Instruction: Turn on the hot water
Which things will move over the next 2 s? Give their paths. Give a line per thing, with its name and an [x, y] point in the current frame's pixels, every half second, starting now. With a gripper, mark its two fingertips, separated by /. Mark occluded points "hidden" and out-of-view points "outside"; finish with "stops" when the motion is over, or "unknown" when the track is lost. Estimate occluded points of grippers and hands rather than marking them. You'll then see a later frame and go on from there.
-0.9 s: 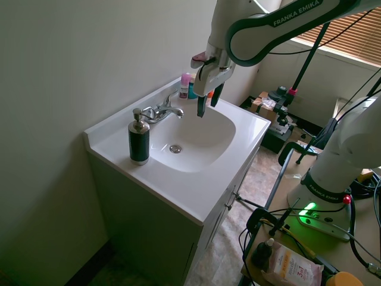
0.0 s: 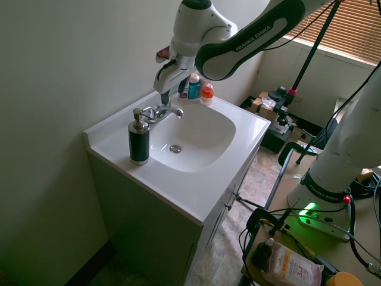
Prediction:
robot gripper: [166, 106]/[180, 93] [146, 105]/[162, 93] [141, 108]/[157, 97] [154, 115]/[170, 103] [173, 118]/[189, 107]

